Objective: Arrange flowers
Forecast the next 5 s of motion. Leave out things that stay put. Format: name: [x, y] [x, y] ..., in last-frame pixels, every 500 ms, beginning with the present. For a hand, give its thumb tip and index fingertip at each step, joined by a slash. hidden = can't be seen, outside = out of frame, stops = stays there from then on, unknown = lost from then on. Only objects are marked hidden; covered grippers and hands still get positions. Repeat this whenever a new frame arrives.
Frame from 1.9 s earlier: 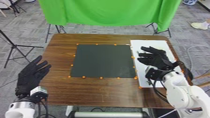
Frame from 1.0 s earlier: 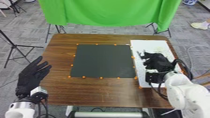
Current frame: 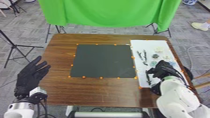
green leafy stem: [148, 78] [148, 78] [148, 78] [148, 78] [148, 77] [144, 74] [140, 70] [136, 66] hidden hidden hidden
left robot hand: [40, 57]/[46, 62] [40, 56]/[46, 62] [40, 56]/[45, 61] [39, 56]/[45, 61] [38, 56]/[44, 61] [36, 56]/[42, 62] [33, 57]/[39, 62] [30, 57]/[37, 63] [34, 54]/[40, 60] [40, 51]/[45, 57] [42, 45]/[48, 51]
right robot hand: [147, 72]/[155, 68] [146, 77]/[153, 72] [146, 80]/[151, 74] [146, 79]/[150, 73] [147, 78]/[150, 73] [143, 74]/[146, 69] [139, 70]/[143, 64] [134, 65]/[139, 59] [111, 62]/[115, 57] [83, 60]/[87, 54] [83, 64]/[87, 59]

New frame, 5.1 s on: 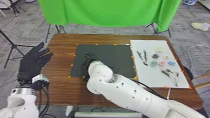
left robot hand: [43, 43]/[49, 49] [45, 43]/[51, 49] [45, 44]/[51, 50] [44, 46]/[50, 52] [44, 48]/[49, 54] [37, 48]/[43, 54] [37, 49]/[43, 55] [38, 49]/[43, 56] [36, 51]/[42, 57] [32, 54]/[39, 60] [30, 56]/[36, 62]
right robot hand: [83, 65]/[87, 60] [85, 66]/[89, 62] [82, 68]/[86, 62] [74, 69]/[81, 63] [66, 69]/[75, 63] [70, 64]/[79, 58] [77, 68]/[85, 62] [80, 69]/[88, 62] [83, 67]/[92, 61] [88, 60]/[97, 55] [114, 60]/[123, 54]

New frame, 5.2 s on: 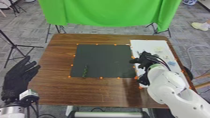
branched green sprig: hidden hidden hidden [169, 76] [169, 76] [170, 75] [161, 70] [139, 63] [116, 56] [102, 57] [100, 67]
left robot hand: [29, 57]/[35, 63] [30, 57]/[36, 63] [32, 57]/[38, 63] [33, 58]/[39, 63] [33, 58]/[40, 63] [34, 57]/[40, 63] [34, 57]/[40, 63] [35, 56]/[41, 62] [35, 55]/[41, 61] [36, 54]/[42, 60] [38, 52]/[43, 58]
right robot hand: [130, 62]/[139, 56] [148, 69]/[158, 63] [164, 74]/[173, 67] [170, 78]/[177, 71] [170, 82]/[175, 75] [170, 80]/[174, 74] [160, 77]/[164, 71] [138, 69]/[142, 64] [117, 62]/[120, 56] [103, 62]/[106, 56] [101, 70]/[104, 65]

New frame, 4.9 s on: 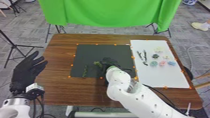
branched green sprig: [100, 67] [98, 68] [97, 69] stops
left robot hand: [38, 52]/[43, 58] [38, 52]/[44, 59] [38, 53]/[44, 59] [38, 55]/[44, 61] [41, 56]/[46, 61] [41, 55]/[47, 60] stops
right robot hand: [101, 70]/[104, 65] [99, 68]/[103, 62] [98, 66]/[103, 59] [118, 58]/[123, 51] [143, 61]/[147, 54] [143, 59]/[146, 53] [141, 59]/[145, 53] stops

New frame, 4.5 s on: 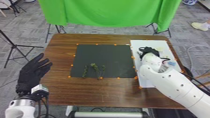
dark green forked stem: [143, 57] [143, 57] [143, 57] [140, 53] [134, 50] [118, 63] [118, 68] stops
left robot hand: [43, 54]/[48, 60] [43, 55]/[48, 60] [42, 55]/[48, 61] [42, 56]/[47, 61] [39, 56]/[45, 62] [40, 55]/[45, 61] [40, 56]/[45, 62] stops
right robot hand: [141, 58]/[144, 54] [141, 59]/[144, 54] [141, 60]/[144, 55] [138, 56]/[142, 51] [133, 54]/[136, 48] [117, 66]/[120, 59] [117, 70]/[120, 64] [117, 71]/[121, 64] [118, 66]/[124, 58] [131, 56]/[137, 49] [137, 59]/[143, 52]

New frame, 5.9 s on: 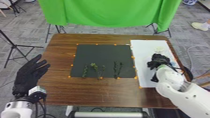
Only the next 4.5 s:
left robot hand: [41, 55]/[46, 61] [41, 55]/[46, 61] [39, 57]/[44, 63] [35, 58]/[40, 64] [34, 56]/[39, 61] [36, 50]/[41, 56] [38, 49]/[43, 55] [41, 50]/[46, 56] [42, 49]/[47, 55] [37, 50]/[43, 56]
right robot hand: [148, 65]/[153, 59] [147, 68]/[150, 61] [145, 61]/[149, 55] [111, 54]/[113, 47] [85, 61]/[85, 54] [80, 66]/[81, 58] [81, 64]/[83, 57] [80, 67]/[83, 59] [78, 67]/[81, 59] [76, 67]/[79, 58]

